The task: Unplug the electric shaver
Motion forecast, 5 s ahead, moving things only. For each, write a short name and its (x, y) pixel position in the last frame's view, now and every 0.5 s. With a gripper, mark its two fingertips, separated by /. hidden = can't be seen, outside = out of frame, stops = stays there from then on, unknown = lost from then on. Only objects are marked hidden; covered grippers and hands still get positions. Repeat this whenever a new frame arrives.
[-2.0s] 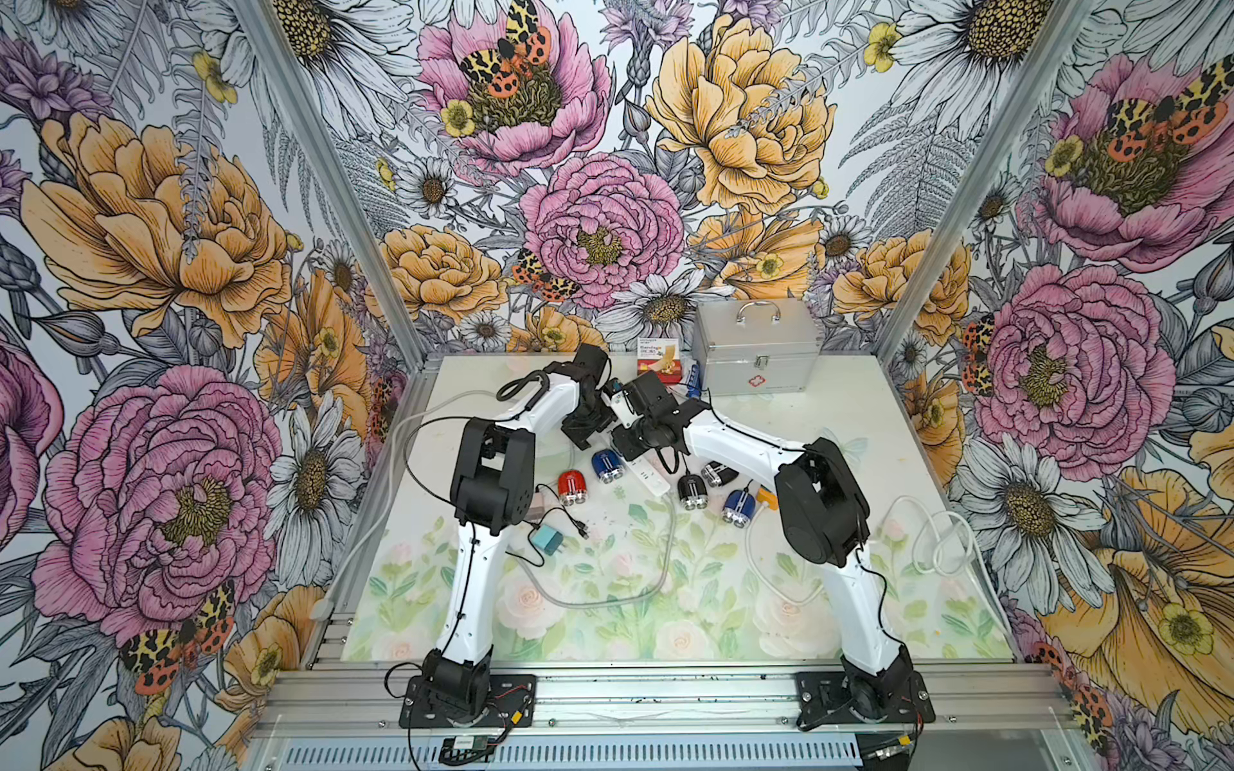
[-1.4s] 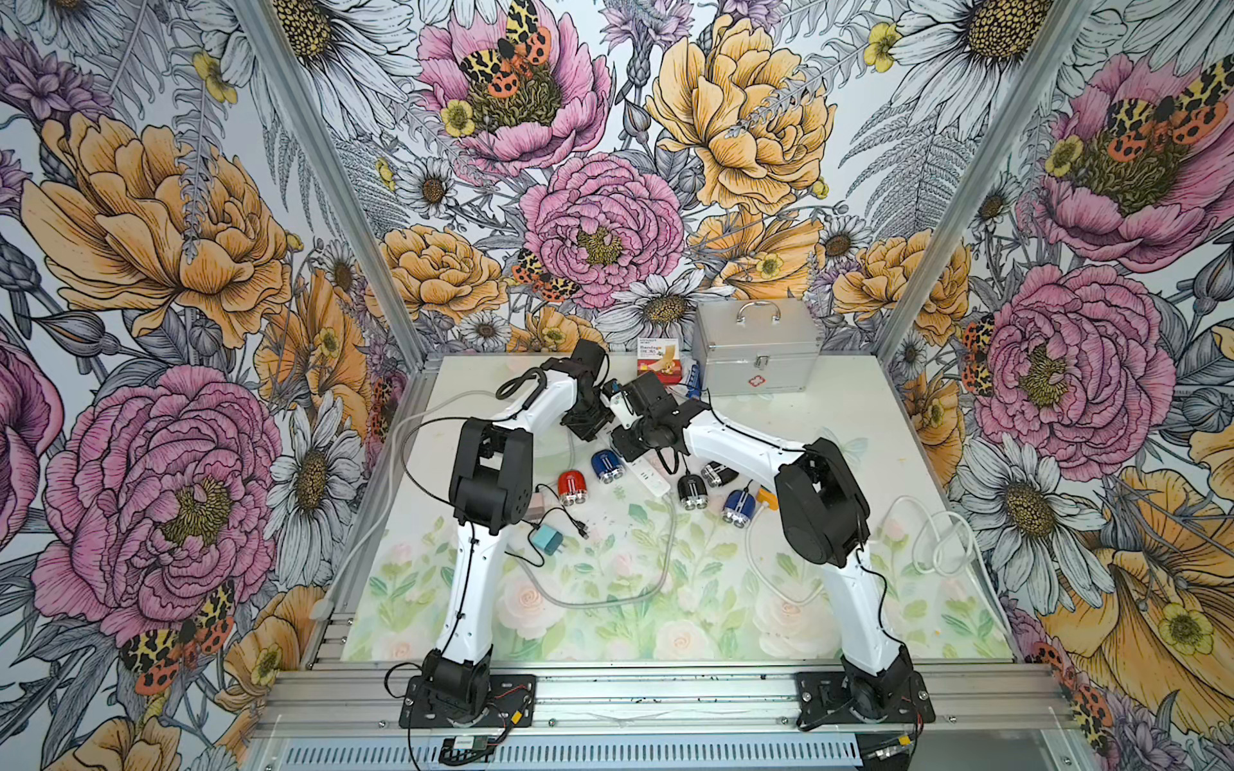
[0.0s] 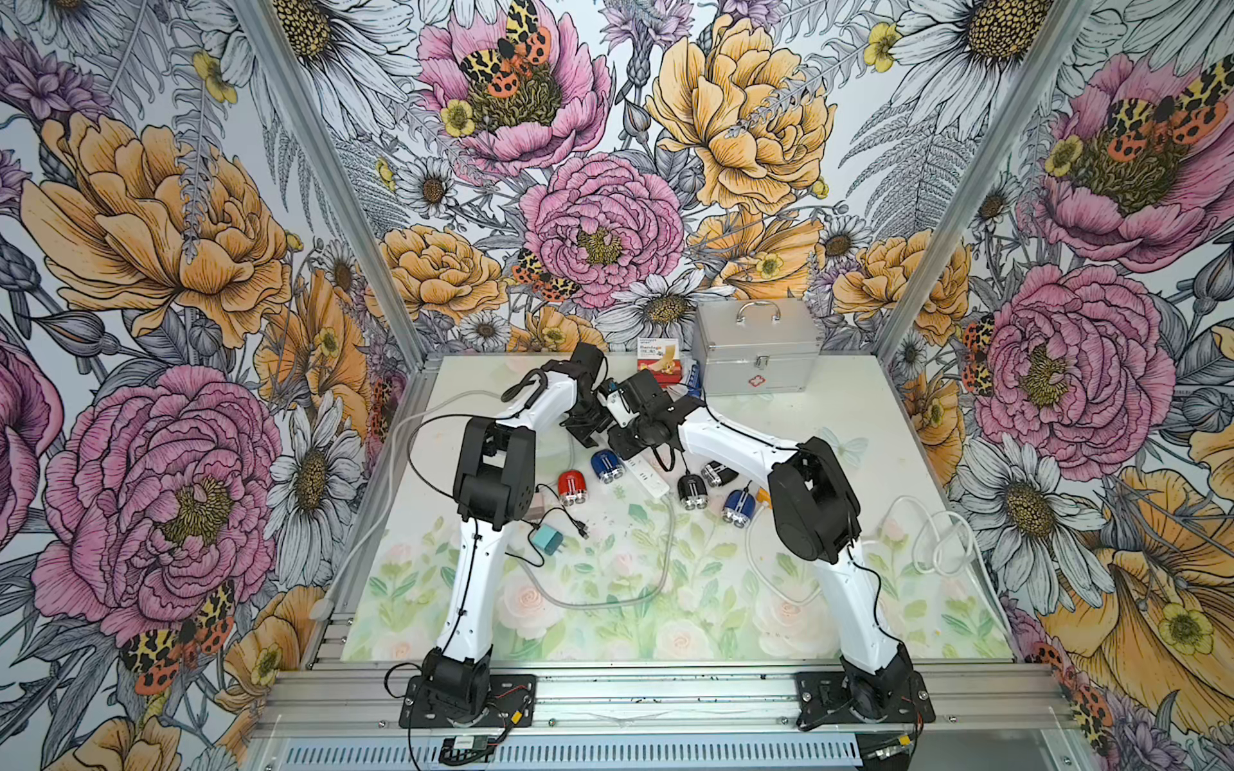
black charging cable: (677, 451) (677, 451) (677, 451) (677, 451) (677, 451) (677, 447) (675, 416) (676, 417) (676, 418) (688, 419) (706, 416)

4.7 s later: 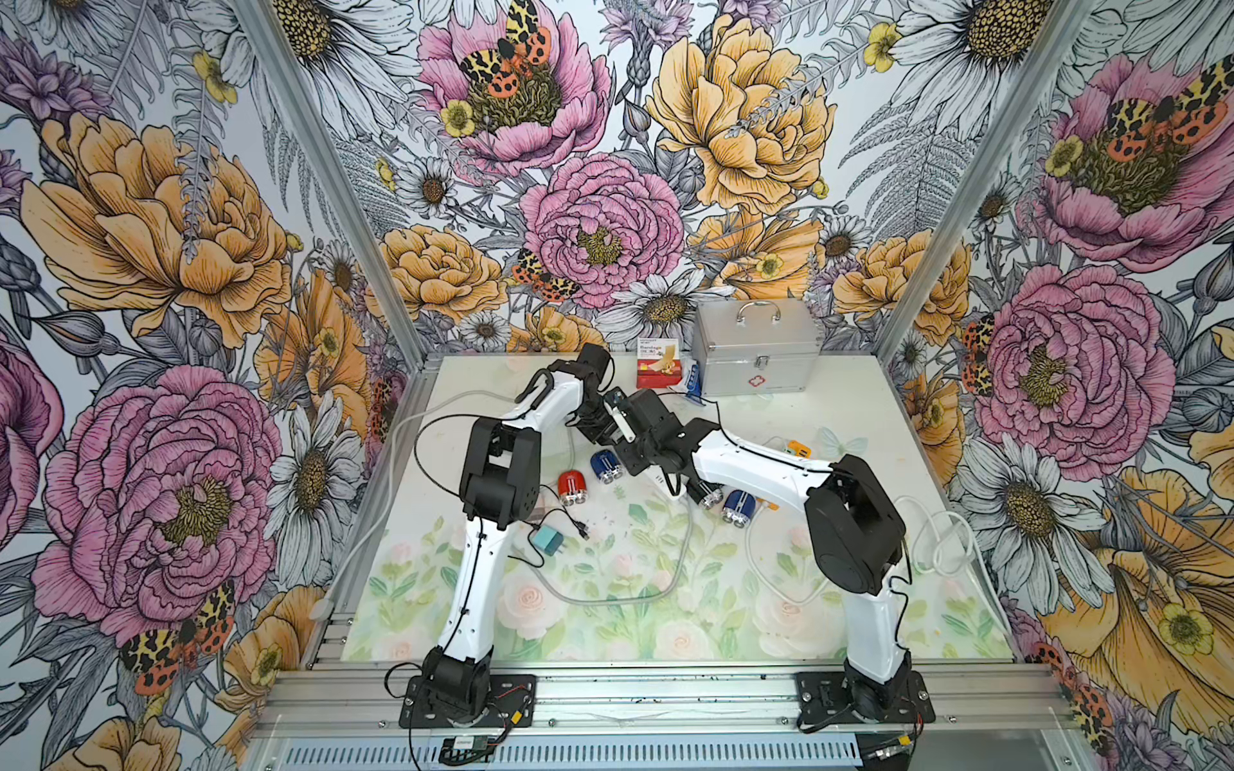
teal power adapter: hidden hidden hidden (667, 435) (656, 428) (642, 418) stops
black charging cable: (696, 420) (713, 413) (725, 413) (720, 422) (701, 426) (684, 428) stops
left gripper: (605, 438)/(625, 420) (607, 435)/(627, 418) (607, 431)/(629, 415) (606, 425)/(631, 410) (610, 420)/(634, 406) (614, 418)/(637, 404) (616, 416)/(639, 402) (621, 412)/(644, 401) stops
right gripper: (623, 461)/(636, 449) (631, 450)/(645, 439) (646, 442)/(658, 431) (660, 439)/(671, 427) (660, 436)/(669, 420) (666, 444)/(676, 426) (687, 492)/(711, 480) stops

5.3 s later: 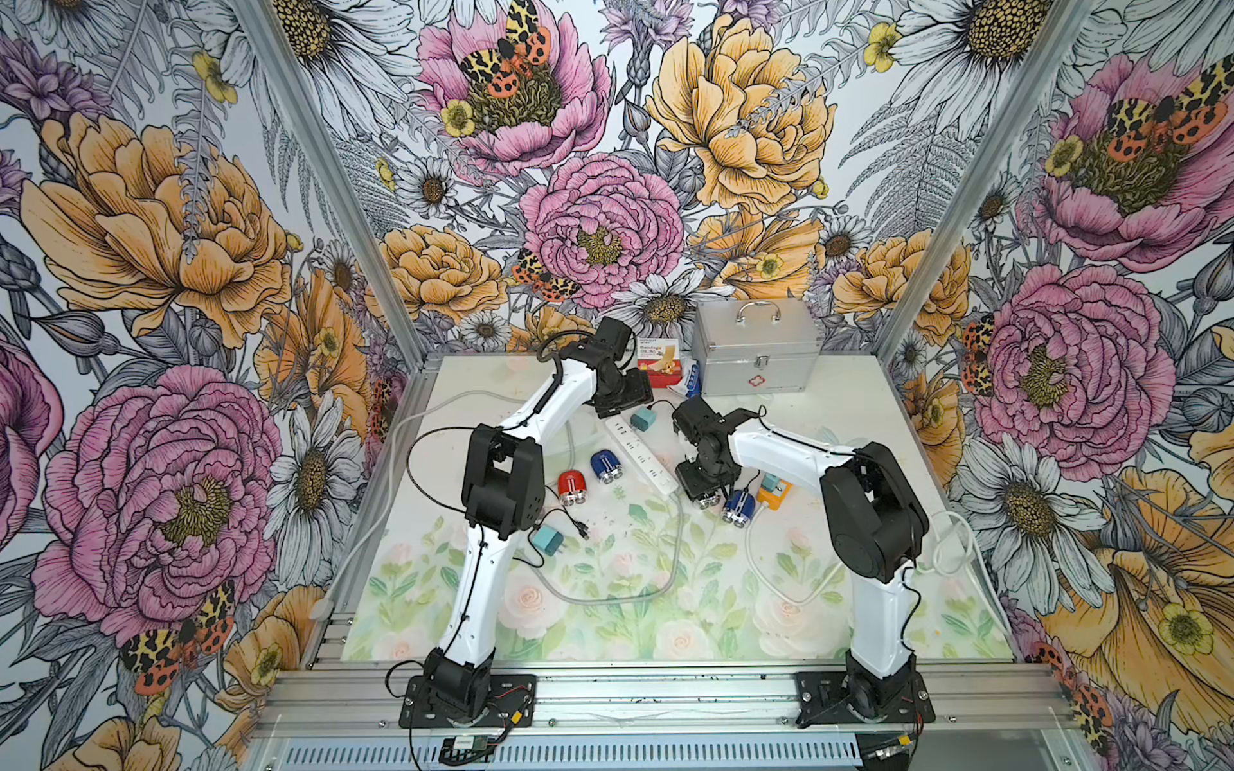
left gripper: (630, 411)/(654, 399) (631, 411)/(654, 399) (633, 412)/(656, 400) (648, 439)/(668, 420) (662, 462)/(675, 438) (667, 457)/(681, 441) (679, 443)/(686, 432) (688, 432)/(694, 424) stops

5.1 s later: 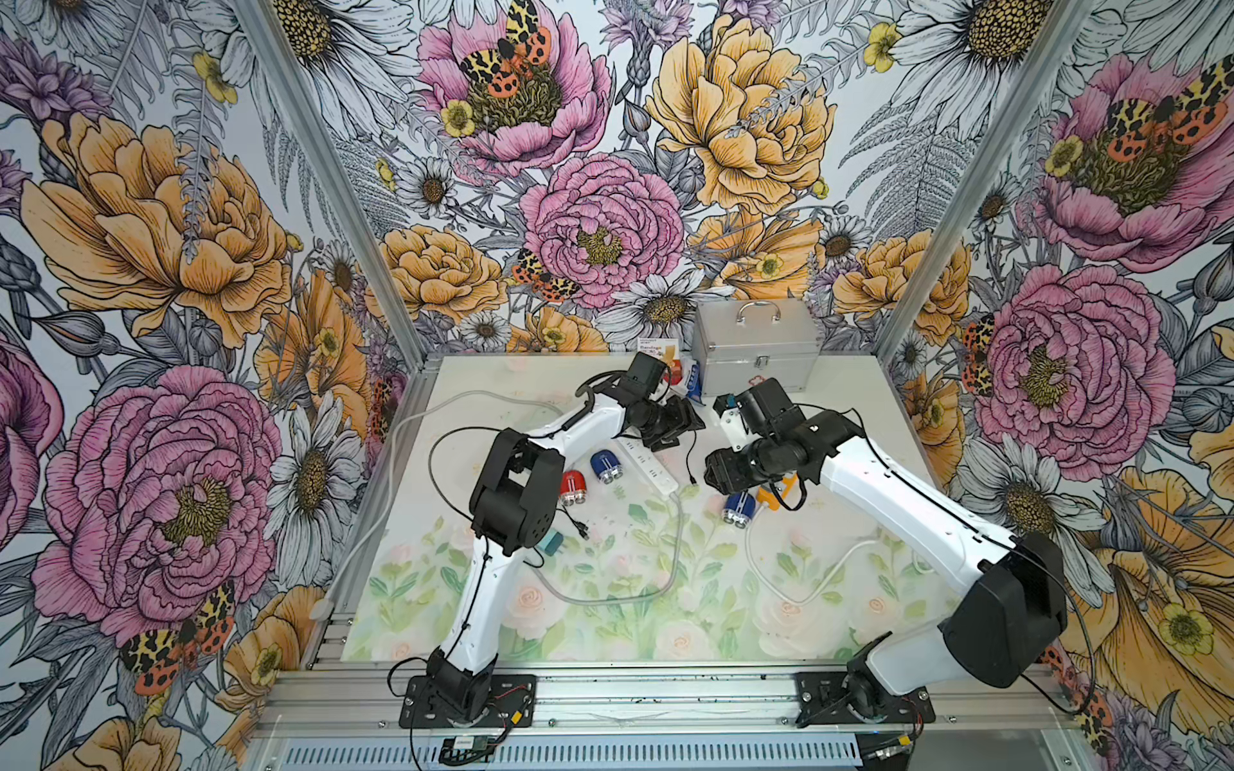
black electric shaver: (721, 472) (666, 494) (632, 499) (620, 496) stops
left gripper: (688, 439)/(704, 424) (599, 400)/(611, 385) (557, 400)/(568, 386) (548, 407)/(560, 393) (546, 390)/(558, 377) (547, 376)/(559, 361) (545, 379)/(557, 363) (543, 385)/(555, 370) (540, 391)/(553, 376) (545, 392)/(559, 377) (550, 393)/(565, 378)
right gripper: (708, 484)/(727, 466) (656, 504)/(675, 490) (623, 510)/(643, 496) (609, 507)/(632, 494) (616, 484)/(639, 472) (628, 420)/(648, 412) (636, 413)/(655, 406) (643, 422)/(662, 415) (650, 430)/(669, 424) (666, 433)/(686, 428) (683, 436)/(704, 432)

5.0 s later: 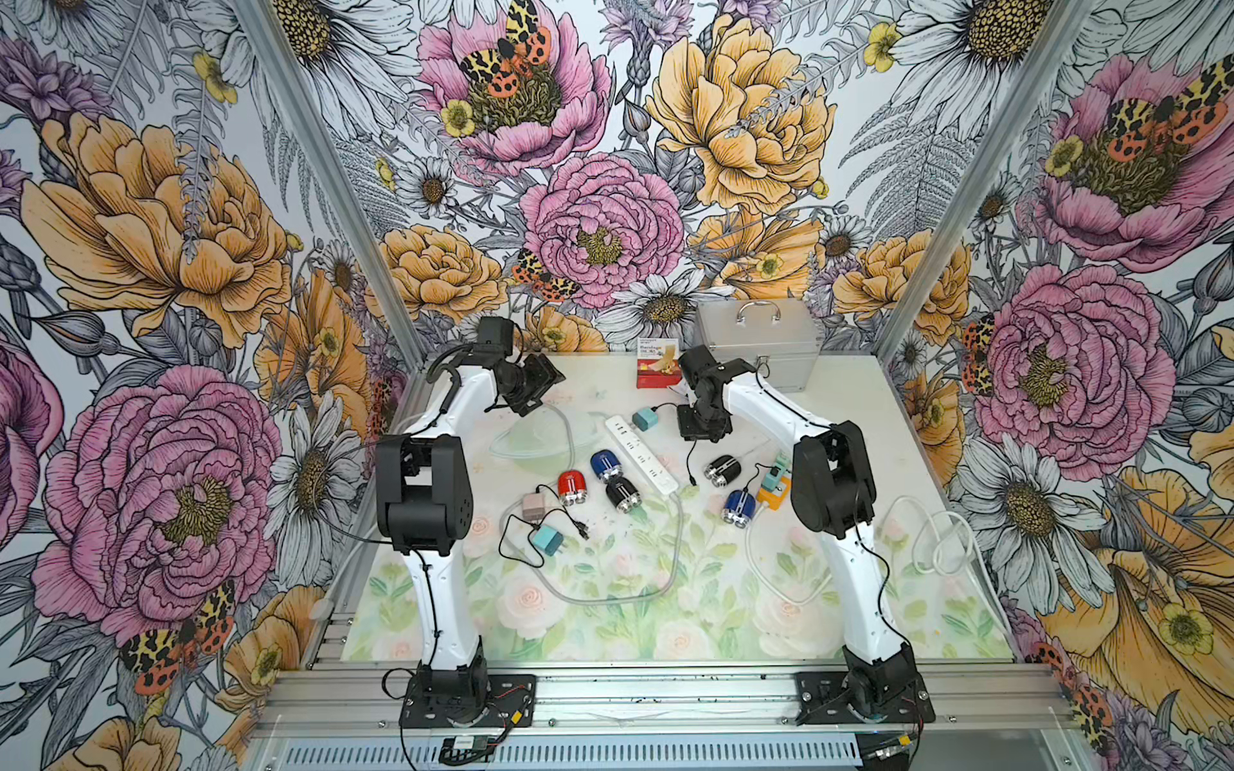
black charging cable: (688, 438) (688, 438) (688, 438) (688, 438) (688, 438) (693, 454) (699, 474) (700, 482) (701, 488) stops
left gripper: (550, 393)/(565, 378) (551, 396)/(567, 381) (553, 399)/(569, 384) (557, 402)/(572, 387) (560, 406)/(577, 391) (578, 407)/(595, 391) (599, 408)/(617, 391) (600, 407)/(617, 390) (596, 405)/(612, 389) stops
right gripper: (683, 436)/(704, 432) (682, 442)/(703, 439) (681, 449)/(702, 445) (677, 457)/(699, 453) (681, 471)/(698, 466) (692, 496)/(706, 491) (703, 523)/(715, 519) (699, 506)/(711, 502) (690, 479)/(702, 473) (681, 451)/(694, 445) (681, 454)/(694, 448)

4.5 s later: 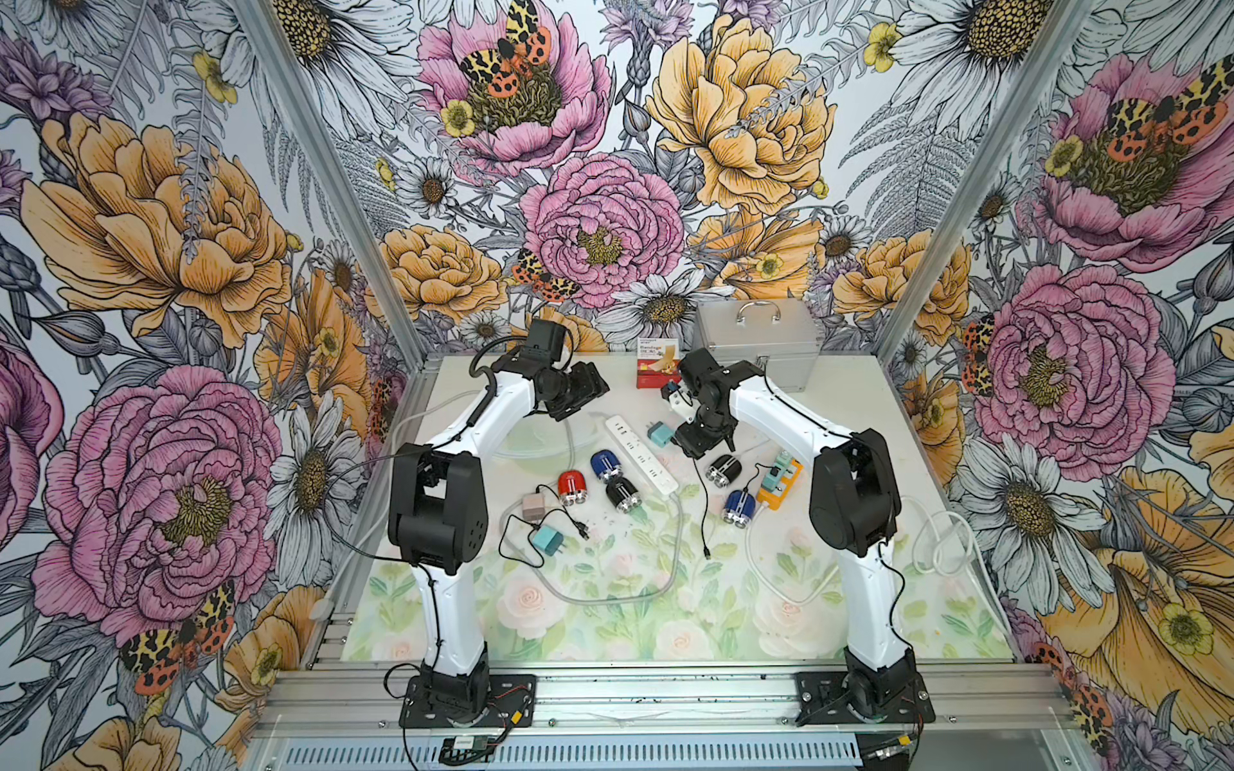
teal power adapter: (659, 434) (659, 434) (658, 435) (657, 436) (663, 434) (684, 433) (673, 436) (615, 497) (566, 564) (556, 570) (552, 567)
black charging cable: (702, 493) (704, 493) (706, 492) (708, 492) (706, 484) (701, 461) (691, 464) (647, 522) (609, 590) (595, 587) (590, 580)
left gripper: (592, 403)/(607, 387) (590, 405)/(606, 389) (588, 407)/(605, 391) (586, 409)/(604, 393) (586, 409)/(604, 393) (585, 409)/(602, 394) (573, 413)/(590, 397) (540, 425)/(553, 409) (524, 436)/(535, 421) (519, 438)/(531, 424) (528, 423)/(542, 408)
right gripper: (681, 451)/(694, 445) (681, 454)/(694, 448) (681, 457)/(694, 452) (681, 461)/(694, 455) (681, 449)/(694, 444) (681, 417)/(694, 414) (670, 426)/(684, 423) (615, 489)/(630, 488) (560, 555)/(578, 555) (543, 556)/(565, 556) (545, 540)/(570, 541)

